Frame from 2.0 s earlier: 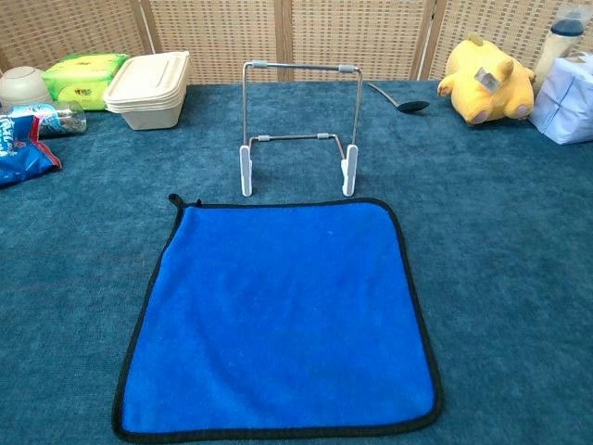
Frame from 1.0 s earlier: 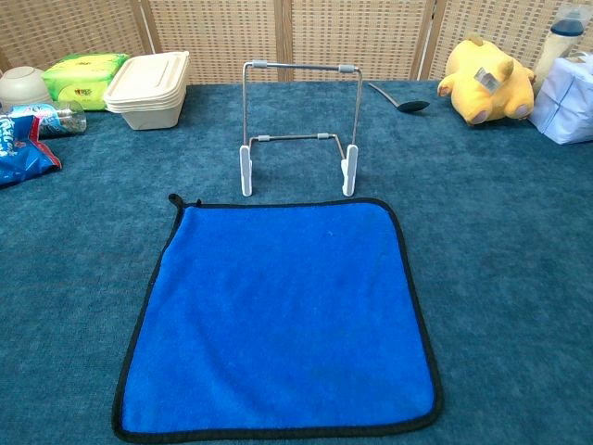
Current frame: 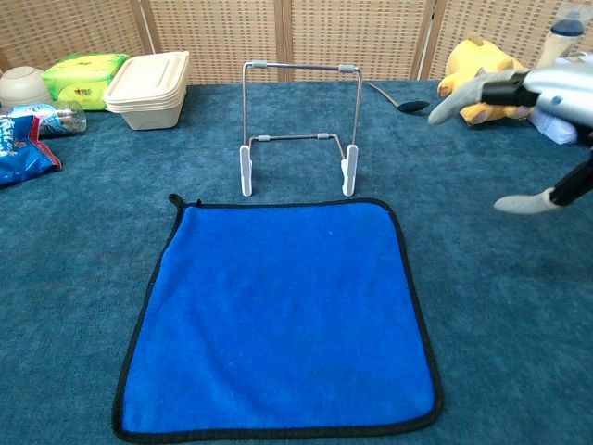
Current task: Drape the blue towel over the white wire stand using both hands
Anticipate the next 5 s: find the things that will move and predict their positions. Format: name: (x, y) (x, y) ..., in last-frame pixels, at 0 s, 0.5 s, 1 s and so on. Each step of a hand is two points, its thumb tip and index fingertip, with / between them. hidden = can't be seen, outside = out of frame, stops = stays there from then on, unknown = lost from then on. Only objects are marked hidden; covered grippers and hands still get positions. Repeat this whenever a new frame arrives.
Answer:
right robot hand: (497, 205)/(431, 121) (445, 248)/(374, 174) (417, 268)/(344, 200) (406, 284)/(332, 224) (410, 291)/(336, 234) (398, 286)/(323, 230) (400, 285)/(326, 231) (384, 283)/(308, 227) (360, 280)/(285, 222) (389, 269)/(315, 212) (412, 278)/(337, 222)

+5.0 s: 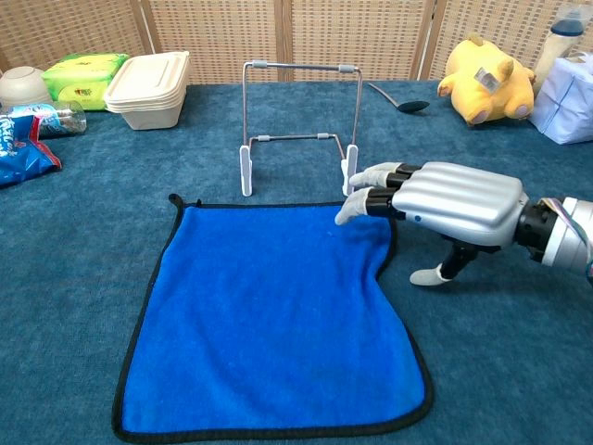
blue towel with black trim: (273, 316) (273, 316) (270, 316) (264, 316) (261, 315) (262, 315) (263, 315) stops
left robot hand: outside outside outside outside outside outside outside (25, 253)/(78, 199) (88, 274)/(154, 223) (118, 290)/(183, 243) (133, 295)/(197, 249)
right robot hand: (412, 278)/(337, 222) (390, 286)/(313, 231) (363, 280)/(287, 229) (342, 266)/(281, 234) (341, 255)/(302, 246) (346, 252)/(322, 256) (351, 252)/(326, 255) (352, 248)/(327, 252) (354, 243)/(329, 246) (356, 243)/(331, 247) (359, 244)/(334, 246)

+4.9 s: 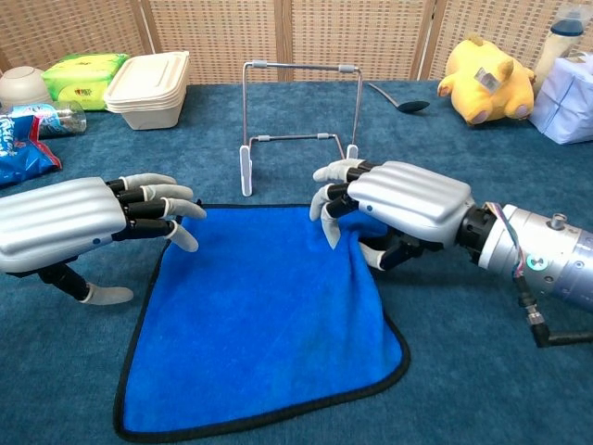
blue towel with black trim: (264, 311) (265, 310) (269, 309) (274, 306) (278, 302) (281, 299) (279, 299) (275, 296) (275, 227) (265, 110) (265, 44)
left robot hand: (131, 295)/(195, 248) (144, 295)/(207, 250) (160, 292)/(220, 245) (179, 286)/(234, 242) (194, 278)/(241, 246) (202, 267)/(244, 248) (198, 264)/(213, 267) (188, 252)/(204, 254) (169, 176)/(188, 176) (139, 50)/(158, 50) (137, 0)/(158, 0)
right robot hand: (359, 244)/(334, 247) (362, 243)/(337, 245) (365, 242)/(340, 244) (371, 239)/(345, 241) (375, 235)/(349, 236) (378, 232)/(352, 232) (377, 235)/(350, 235) (373, 228)/(346, 223) (381, 167)/(350, 154) (389, 56)/(361, 44) (389, 5)/(364, 0)

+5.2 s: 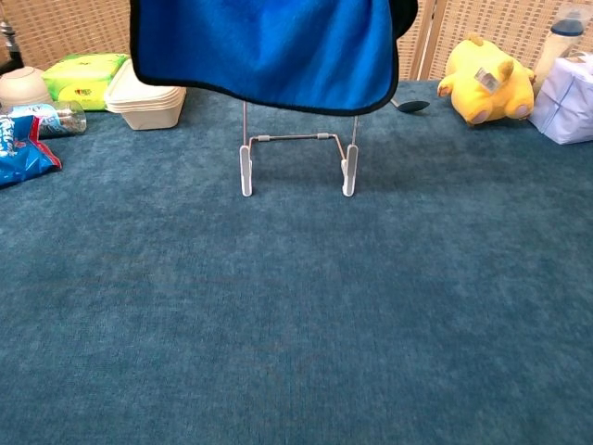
blue towel with black trim: (268, 32) (287, 27) (300, 39) (303, 54) (300, 62) (298, 67) (301, 71) (304, 74) (315, 101) (309, 114) (307, 116)
left robot hand: (145, 0)/(165, 0) (171, 0)/(190, 0) (191, 0)/(209, 0) (199, 2)/(215, 0) (196, 4)/(213, 0) (193, 8)/(210, 1) (194, 14)/(208, 2) (196, 18)/(204, 3) (192, 47)/(209, 1) (175, 49)/(201, 0) (136, 43)/(169, 0)
right robot hand: (386, 0)/(362, 0) (391, 0)/(366, 0) (392, 0)/(369, 0) (390, 4)/(369, 0) (389, 12)/(368, 0) (388, 17)/(368, 0) (391, 21)/(370, 3) (396, 23)/(372, 7) (410, 48)/(375, 27) (418, 74)/(369, 23) (457, 76)/(394, 10)

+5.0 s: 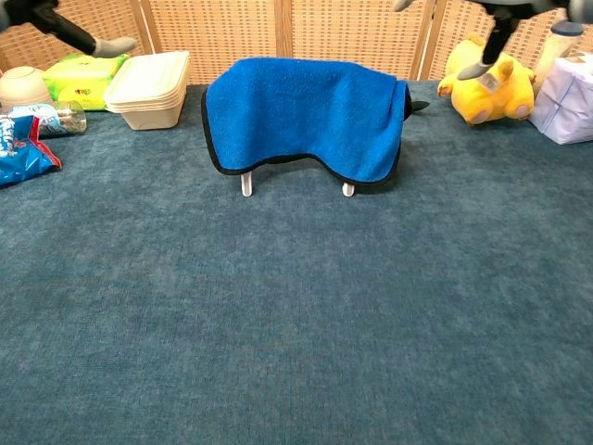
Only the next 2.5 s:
left robot hand: (133, 43)/(167, 0) (22, 46)/(63, 0) outside outside outside outside
right robot hand: (460, 76)/(397, 9) (509, 47)/(450, 1) (577, 40)/(523, 0) outside outside outside

